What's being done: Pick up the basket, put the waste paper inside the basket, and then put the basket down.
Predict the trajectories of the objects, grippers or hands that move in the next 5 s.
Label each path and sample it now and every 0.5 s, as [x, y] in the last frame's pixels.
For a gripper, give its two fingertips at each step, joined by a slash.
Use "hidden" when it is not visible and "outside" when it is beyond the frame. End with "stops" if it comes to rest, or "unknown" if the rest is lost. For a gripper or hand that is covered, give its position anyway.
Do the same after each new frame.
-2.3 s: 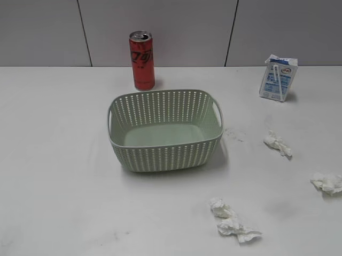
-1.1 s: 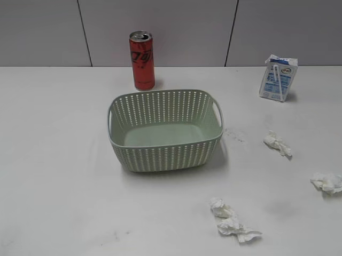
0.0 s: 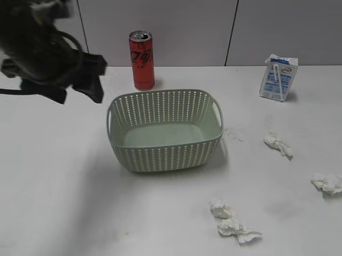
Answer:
green perforated plastic basket: [166, 131] [165, 130] [155, 125] [127, 122] [123, 135] [130, 137] [137, 131] stops
small crumpled white tissue: [278, 144] [278, 144] [278, 144] [278, 144] [278, 144] [278, 144] [279, 145] [280, 140] [243, 107] [176, 96] hidden
robot's left gripper: [71, 99]/[102, 102] [103, 132]/[127, 133] [112, 132]/[112, 132] [72, 119]/[72, 119] [62, 142]/[62, 142] [78, 138]/[78, 138] [89, 129]/[89, 129] stops
robot's right gripper: outside outside outside outside [327, 142]/outside [268, 130]/[291, 124] [267, 147]/[284, 139] [266, 148]/[279, 142] [246, 91]/[248, 91] [155, 71]/[163, 69] [210, 90]/[237, 83]

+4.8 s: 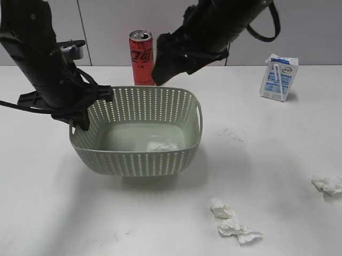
crumpled white tissue wad: [328, 183] [328, 183] [328, 183] hidden hidden hidden [168, 146] [176, 143] stops
long crumpled white tissue: [233, 222] [233, 222] [233, 222] [233, 222] [233, 222] [233, 222] [233, 222] [233, 222] [223, 199] [199, 141] [174, 84]
robot's right gripper: [157, 81]/[184, 74] [280, 133]/[311, 130] [314, 179]/outside [319, 189]/[341, 187] [276, 154]/[278, 153] [156, 95]/[173, 89] [198, 122]/[221, 107] [227, 206]/[249, 189] [223, 230]/[244, 212] [227, 227]/[231, 223] [191, 119]/[192, 118]

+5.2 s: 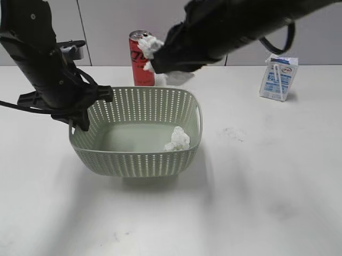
green perforated plastic basket: [136, 132] [135, 133] [147, 131] [178, 124] [184, 124] stops
crumpled white tissue wad: [177, 141] [177, 143] [187, 141] [215, 134] stops
long crumpled white tissue: [165, 61] [141, 109] [138, 135] [167, 128] [171, 128] stops
robot's left gripper: [86, 128]/[86, 128] [86, 129]/[86, 129] [91, 127]/[91, 127] [137, 121]/[137, 121] [119, 118]/[149, 119] [32, 68]/[66, 69] outside outside outside stops
robot's right gripper: [154, 69]/[155, 68] [130, 119]/[155, 106] [243, 66]/[268, 62] outside outside outside outside outside stops

